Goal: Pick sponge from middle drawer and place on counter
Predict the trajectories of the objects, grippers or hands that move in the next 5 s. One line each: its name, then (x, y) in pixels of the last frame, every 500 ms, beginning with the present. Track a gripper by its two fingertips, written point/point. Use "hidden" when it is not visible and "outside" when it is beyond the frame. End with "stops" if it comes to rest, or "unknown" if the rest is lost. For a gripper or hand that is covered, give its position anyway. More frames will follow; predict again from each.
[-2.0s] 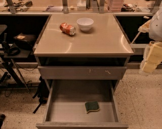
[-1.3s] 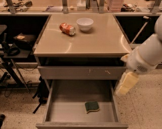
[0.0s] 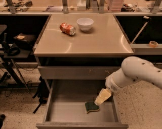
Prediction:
robot gripper: (96, 104)/(106, 79) (95, 103)/(105, 81) (95, 102)/(104, 83) (95, 102)/(105, 85) (95, 104)/(106, 87) (94, 110)/(104, 93) (93, 114)/(102, 96) (90, 111)/(101, 94) (89, 110)/(100, 93) (85, 113)/(95, 97) (84, 113)/(94, 99)

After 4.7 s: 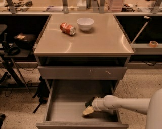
green sponge: (92, 107) (92, 106) (93, 105) (94, 104) (97, 95) (101, 83) (105, 73) (107, 68) (114, 52) (116, 28) (106, 19)
robot gripper: (83, 114)/(94, 99) (84, 112)/(94, 99) (85, 110)/(95, 98) (87, 107)/(96, 97) (90, 99)/(97, 90) (95, 87)/(101, 77) (99, 78)/(105, 67) (100, 73)/(106, 62) (105, 59)/(113, 45) (107, 37)/(114, 20) (97, 28)/(104, 12)

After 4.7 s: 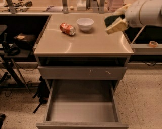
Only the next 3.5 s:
green sponge: (115, 21) (101, 18) (90, 22) (95, 32) (97, 35) stops
robot gripper: (106, 31)/(113, 14) (93, 26)/(99, 11) (82, 28)/(89, 14) (88, 37)/(94, 25) (91, 40)/(96, 28) (91, 40)/(97, 28) (92, 40)/(97, 28) (91, 40)/(98, 27)

